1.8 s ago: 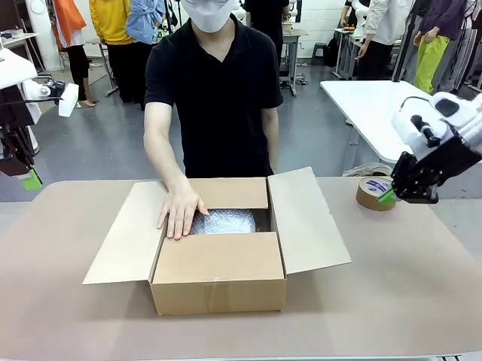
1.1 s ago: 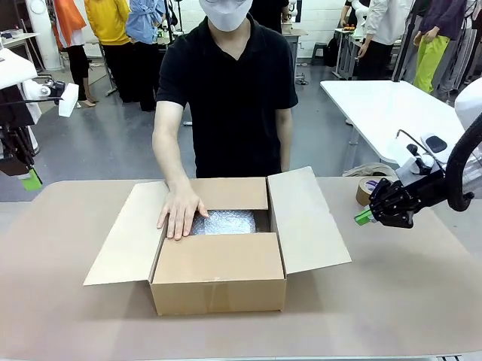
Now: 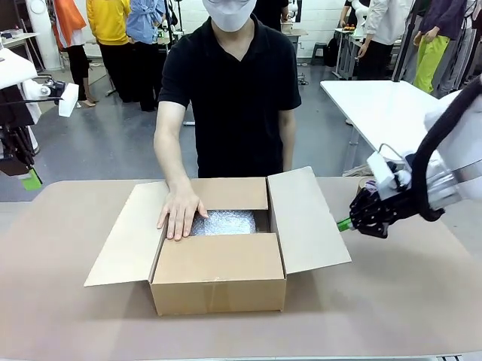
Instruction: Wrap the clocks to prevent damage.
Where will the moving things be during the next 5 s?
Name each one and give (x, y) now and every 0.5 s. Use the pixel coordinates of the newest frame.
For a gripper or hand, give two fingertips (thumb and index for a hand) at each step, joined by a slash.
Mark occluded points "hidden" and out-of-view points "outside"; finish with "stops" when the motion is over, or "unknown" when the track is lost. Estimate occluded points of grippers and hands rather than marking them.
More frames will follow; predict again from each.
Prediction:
hand on the left: (207, 217)/(185, 236) (207, 217)/(185, 236) (207, 217)/(185, 236) (207, 218)/(186, 236) (207, 218)/(186, 236) (208, 194)/(192, 208) (207, 153)/(202, 159) outside outside outside outside
robot's left gripper: (35, 187)/(35, 187) (35, 187)/(35, 187) (35, 187)/(35, 187) (35, 187)/(35, 187) (35, 187)/(35, 187) (35, 187)/(35, 187) (35, 187)/(35, 187) (35, 187)/(35, 187) (49, 190)/(49, 190) (69, 202)/(70, 202) (67, 202)/(67, 202)
robot's right gripper: (336, 229)/(336, 230) (317, 237)/(317, 237) (301, 216)/(301, 216) (276, 221)/(276, 221) (262, 221)/(262, 222) stops

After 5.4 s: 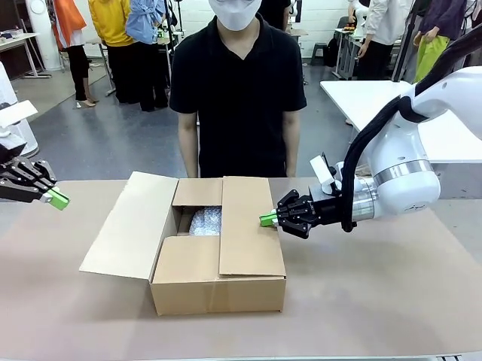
robot's left gripper: (67, 205)/(67, 205) (85, 215)/(85, 215) (101, 221)/(102, 221) (123, 238)/(123, 238) (143, 222)/(143, 222) (156, 220)/(157, 220) (174, 222)/(174, 222) (178, 217)/(178, 217) stops

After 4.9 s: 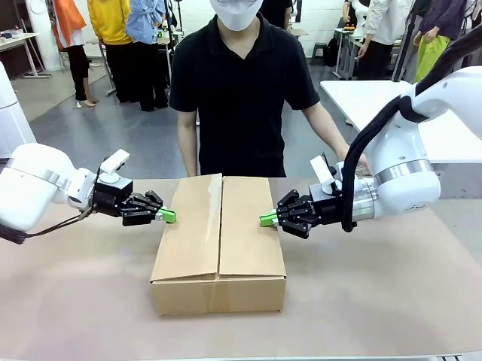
roll of brown packing tape: hidden hidden (261, 138) (231, 148) (221, 180) (220, 193) (219, 197) (219, 201) (218, 205) stops
hand on the left: outside (215, 178)/(209, 188) (246, 120)/(246, 132) (221, 137)/(221, 144) (213, 180)/(211, 185) (215, 205)/(214, 210) (214, 233)/(214, 240) (212, 262)/(214, 270) (214, 280)/(216, 290) (218, 280)/(218, 292) (230, 273)/(226, 291)
hand on the right: (357, 174)/(372, 176) (357, 179)/(371, 179) (264, 127)/(265, 133) (235, 134)/(234, 141) (217, 156)/(230, 171) (219, 166)/(229, 184) (218, 176)/(229, 193) (217, 186)/(228, 201) (216, 194)/(228, 207) (215, 197)/(228, 210) (215, 187)/(227, 207)

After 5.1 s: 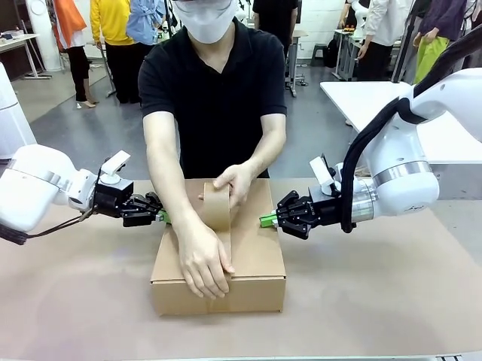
roll of brown packing tape: (217, 206) (216, 201) (218, 188) (218, 177) (218, 165) (219, 156) (222, 169) (223, 177) (249, 177) (292, 174) hidden
hand on the left: (233, 272)/(227, 291) (237, 269)/(227, 291) (238, 267)/(227, 291) (238, 266)/(227, 291) (238, 264)/(227, 291) (239, 263)/(227, 291) (240, 265)/(227, 291) (242, 228)/(234, 251) (239, 197)/(236, 214) (233, 187)/(233, 195) (227, 185)/(228, 191)
hand on the right: (215, 185)/(227, 207) (212, 176)/(225, 190) (215, 164)/(225, 177) (215, 153)/(225, 167) (214, 146)/(224, 159) (219, 145)/(227, 155) (223, 164)/(231, 169) (224, 173)/(234, 178) (247, 169)/(257, 176) (284, 159)/(294, 169) (363, 179)/(377, 182)

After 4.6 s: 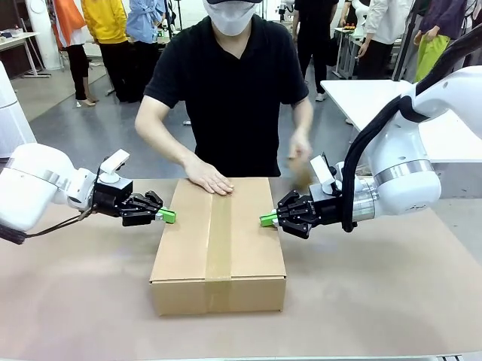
brown cardboard box: (218, 247) (218, 247) (218, 247) (218, 247) (218, 247) (218, 247) (218, 246) (220, 236) (237, 188) (298, 152) (345, 121)
roll of brown packing tape: (300, 174) hidden hidden hidden (398, 196) stops
hand on the left: (231, 185)/(232, 191) (224, 181)/(224, 187) (208, 160)/(203, 165) outside outside (194, 158)/(189, 163) (188, 168)/(180, 181) (185, 171)/(172, 191) (200, 136)/(189, 153) (244, 116)/(244, 134) (295, 104)/(308, 118)
hand on the right: (291, 157)/(301, 168) (355, 177)/(370, 180) (317, 168)/(332, 167) outside outside (270, 155)/(276, 160) (267, 165)/(276, 179) (262, 168)/(274, 190) (266, 136)/(277, 152) (292, 111)/(301, 123) (313, 90)/(323, 99)
robot's left gripper: (175, 219)/(175, 219) (175, 219)/(175, 219) (175, 219)/(175, 219) (175, 219)/(175, 219) (145, 198)/(145, 198) (84, 163)/(84, 163) (75, 165)/(75, 165) (76, 167)/(76, 167) (76, 166)/(76, 166) (76, 166)/(76, 166) (60, 165)/(75, 150)
robot's right gripper: (261, 222)/(261, 222) (261, 222)/(261, 222) (261, 222)/(261, 222) (261, 222)/(261, 222) (291, 201)/(291, 201) (362, 158)/(361, 158) (371, 162)/(371, 162) (371, 158)/(371, 158) (371, 158)/(371, 158) (371, 158)/(371, 158) (378, 151)/(379, 169)

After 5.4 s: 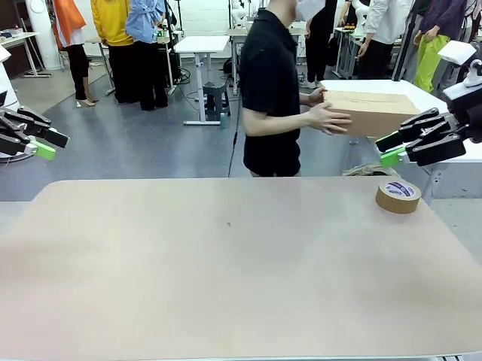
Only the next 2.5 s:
brown cardboard box: (371, 114) (392, 115) (409, 118) (416, 120) stops
hand on the left: (331, 105)/(351, 116) (371, 105)/(389, 115) (389, 109)/(406, 122) (395, 114)/(412, 130) stops
hand on the right: (324, 89)/(336, 96) (349, 89)/(359, 96) (368, 94)/(376, 103) (376, 98)/(383, 108) stops
robot's left gripper: (54, 156)/(68, 143) (33, 152)/(56, 134) (27, 142)/(51, 124) stops
robot's right gripper: (379, 148)/(382, 162) (390, 136)/(396, 156) (396, 130)/(405, 150) stops

